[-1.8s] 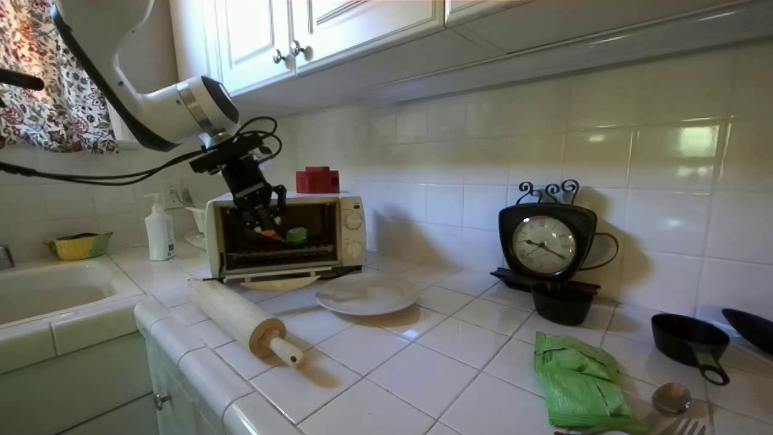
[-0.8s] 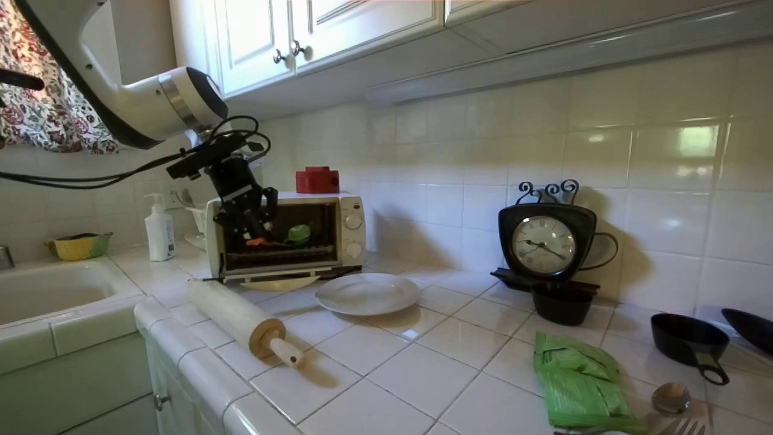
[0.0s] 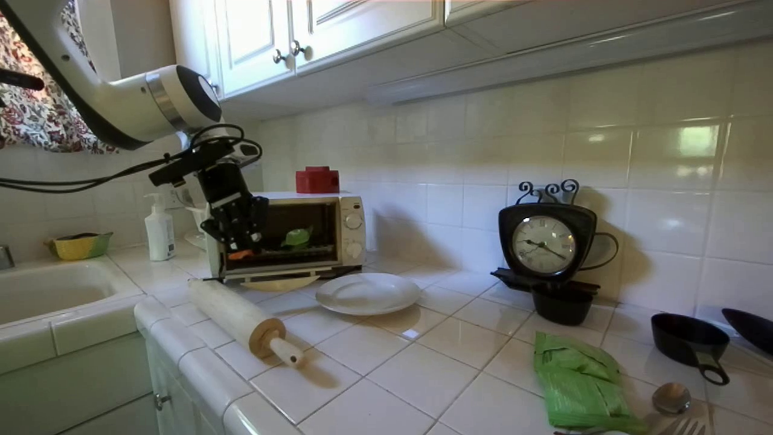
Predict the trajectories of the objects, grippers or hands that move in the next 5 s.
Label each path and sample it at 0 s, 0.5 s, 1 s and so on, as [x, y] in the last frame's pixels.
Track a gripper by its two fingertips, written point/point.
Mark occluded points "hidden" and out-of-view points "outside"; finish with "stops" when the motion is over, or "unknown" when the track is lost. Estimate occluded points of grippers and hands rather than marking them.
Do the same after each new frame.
metal spatula with orange handle: [273, 250] [273, 251] [273, 253] [273, 254] [271, 258] [271, 260] [275, 260] [281, 260] [297, 265] [316, 269] [332, 258]
small green packet: [297, 238] [299, 240] [300, 241] [302, 243] [306, 245] [312, 241] [324, 238] [336, 235] [349, 241] [364, 246] [380, 240]
gripper: [258, 253]/[249, 257] [258, 254]/[249, 258] [257, 256]/[248, 261] [254, 260]/[245, 264] [246, 266]/[237, 271] [243, 269]/[235, 273] [244, 272]/[237, 275] [242, 270]/[235, 273] [252, 278]/[245, 279] [271, 284]/[263, 285] [294, 272]/[286, 274]

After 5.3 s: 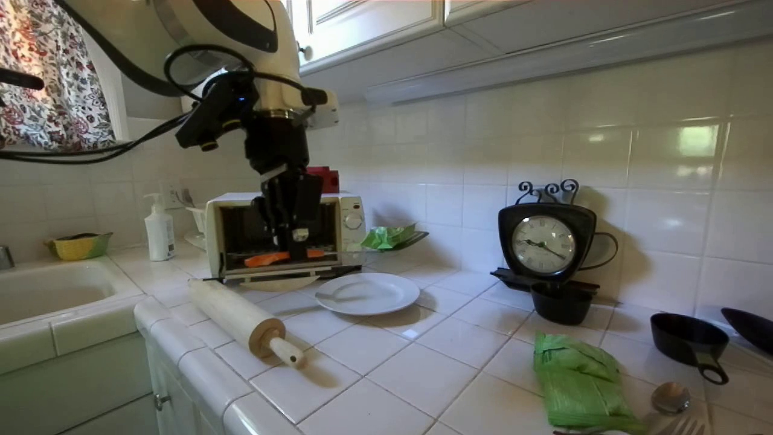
metal spatula with orange handle: [341, 253] [333, 257] [323, 254] [325, 248] [326, 237] [323, 240] [306, 247] [300, 255] [307, 268] [315, 272] [345, 276]
small green packet: [389, 237] [385, 253] [382, 254] [380, 259] [356, 291] stops
gripper: [302, 260]/[293, 262] [297, 257]/[289, 260] [284, 246]/[276, 251] [290, 237]/[282, 244] [303, 227]/[296, 234] [308, 237]/[301, 243] [271, 253]/[265, 258] [258, 262]/[253, 265] [263, 283]/[258, 284] [267, 288]/[263, 288] [290, 299]/[286, 298]

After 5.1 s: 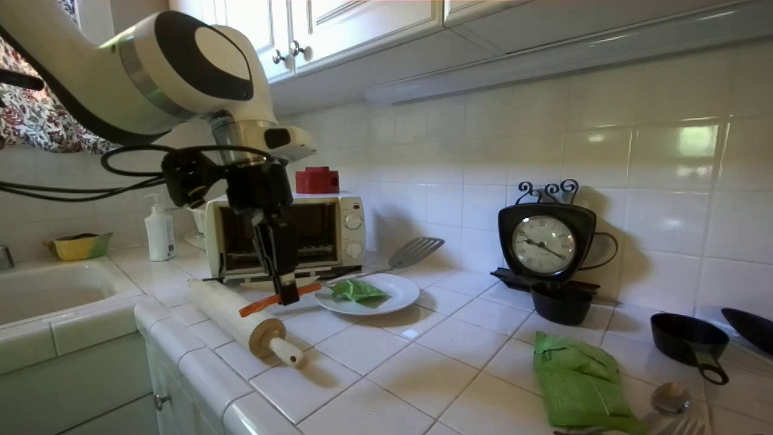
metal spatula with orange handle: [349, 277] [393, 294] [437, 311] [485, 311] [492, 311] [496, 323] [500, 340] [500, 350] [499, 357] [493, 364] [487, 369]
gripper: [293, 301]/[290, 300] [320, 320]/[317, 318] [353, 338]/[350, 333] [403, 343]/[398, 336] [419, 336]/[414, 330] [415, 349]/[411, 341] [414, 364]/[412, 354] [412, 365]/[410, 356] [409, 374]/[407, 364] [410, 381]/[406, 360] [407, 377]/[399, 341]

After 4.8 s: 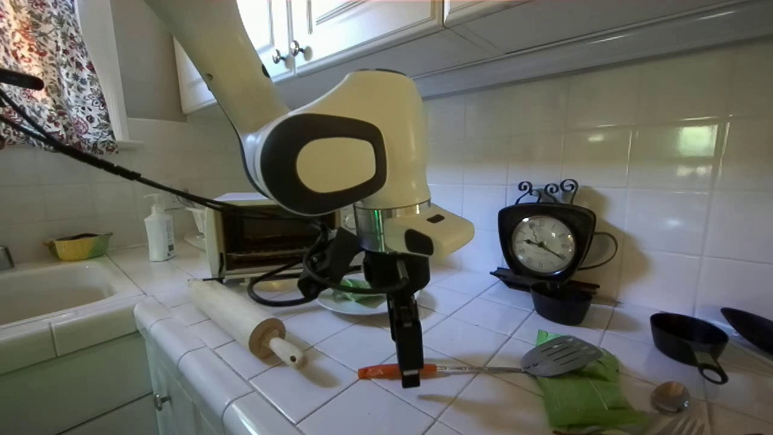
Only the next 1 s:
gripper: [412, 383]/[405, 348] [381, 356]/[375, 333] [308, 303]/[294, 298]

